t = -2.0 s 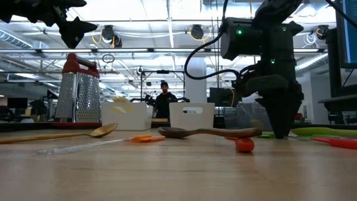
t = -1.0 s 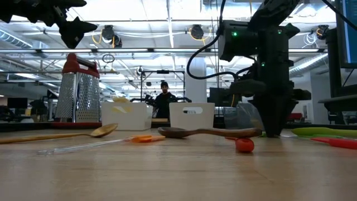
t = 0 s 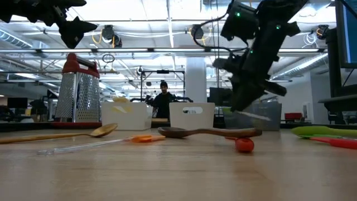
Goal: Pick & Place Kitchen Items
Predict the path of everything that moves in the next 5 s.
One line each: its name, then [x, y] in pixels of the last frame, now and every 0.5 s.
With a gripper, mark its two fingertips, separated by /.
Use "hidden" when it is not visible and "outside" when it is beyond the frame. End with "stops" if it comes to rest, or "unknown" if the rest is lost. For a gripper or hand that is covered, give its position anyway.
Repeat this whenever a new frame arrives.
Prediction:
small green utensil with clear handle: [246, 114] [224, 78] hidden hidden hidden hidden hidden hidden hidden hidden hidden
robot's right gripper: [232, 111]/[235, 112] [215, 75]/[216, 76] [225, 57]/[225, 57] [217, 58]/[217, 59] [198, 61]/[203, 68] [189, 63]/[195, 74] [186, 60]/[192, 69] [190, 68]/[199, 74] [183, 103]/[194, 107] [188, 124]/[200, 125] [187, 144]/[199, 145]

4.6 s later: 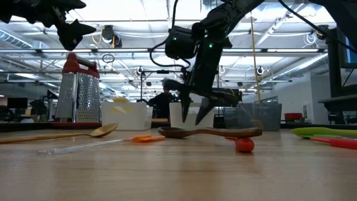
robot's right gripper: [187, 122]/[198, 124] [186, 143]/[198, 145] [182, 138]/[193, 140] [194, 146]/[203, 147] [213, 159]/[217, 159] [226, 151]/[230, 151] [220, 141]/[226, 140] [210, 130]/[226, 130] [203, 128]/[224, 130] [205, 139]/[224, 140] [224, 151]/[238, 149]

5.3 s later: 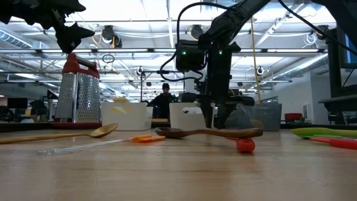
small green utensil with clear handle: hidden [219, 131] [214, 111] [212, 71] [225, 56] [243, 70] [251, 84] [250, 99] [250, 114] [250, 118] [250, 118]
robot's left gripper: [94, 34]/[86, 11] [94, 34]/[86, 11] [94, 34]/[86, 11] [94, 34]/[86, 10] [95, 34]/[87, 10] [96, 36]/[90, 13] [97, 38]/[93, 15] stops
robot's right gripper: [234, 154]/[239, 153] [236, 152]/[237, 152] [210, 124]/[211, 125] [195, 69]/[196, 70] [229, 45]/[230, 45] [246, 65]/[246, 65] [246, 92]/[246, 92] [247, 104]/[249, 104] [243, 104]/[250, 105] [232, 85]/[238, 87] [228, 61]/[228, 61]

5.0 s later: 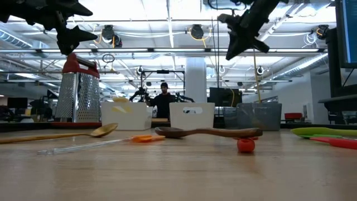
small green utensil with clear handle: [330, 137] [330, 137] [330, 137] [330, 137] [330, 137] [330, 137] [330, 137] [330, 137] [330, 137] [329, 130] [327, 122]
robot's left gripper: [98, 38]/[93, 16] [99, 40]/[95, 19] [100, 42]/[98, 21] [100, 42]/[98, 21] [100, 42]/[97, 22] [101, 44]/[101, 27] stops
robot's right gripper: [227, 59]/[228, 59] [237, 44]/[237, 44] [287, 49]/[287, 49] [313, 58]/[313, 63] [339, 87]/[348, 100] [324, 100]/[345, 112] [319, 111]/[340, 119] [337, 162]/outside [328, 159]/[349, 155] [333, 159]/[341, 158] [333, 153]/[337, 152]

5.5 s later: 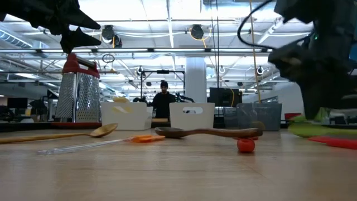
small green utensil with clear handle: [326, 115] hidden hidden [238, 62] [246, 92] [246, 103] [246, 111] [246, 115] stops
robot's right gripper: [311, 118]/[314, 119] [242, 23]/[243, 26] [217, 4]/[217, 6] [240, 58]/[241, 59] [246, 86]/[247, 87] [246, 95]/[248, 96] [245, 94]/[249, 97] [244, 93]/[250, 98] [244, 93]/[250, 98] [243, 92]/[251, 98] [235, 82]/[242, 89]

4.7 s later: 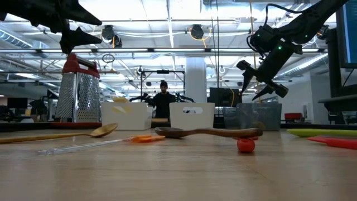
robot's right gripper: [242, 92]/[251, 99] [228, 71]/[232, 77] [216, 56]/[216, 56] [241, 54]/[241, 54] [296, 72]/[296, 72] [324, 94]/[324, 94] [355, 90]/[355, 90] [348, 101]/[348, 101] [354, 100]/outside [336, 99]/[350, 103] [330, 97]/[355, 104]

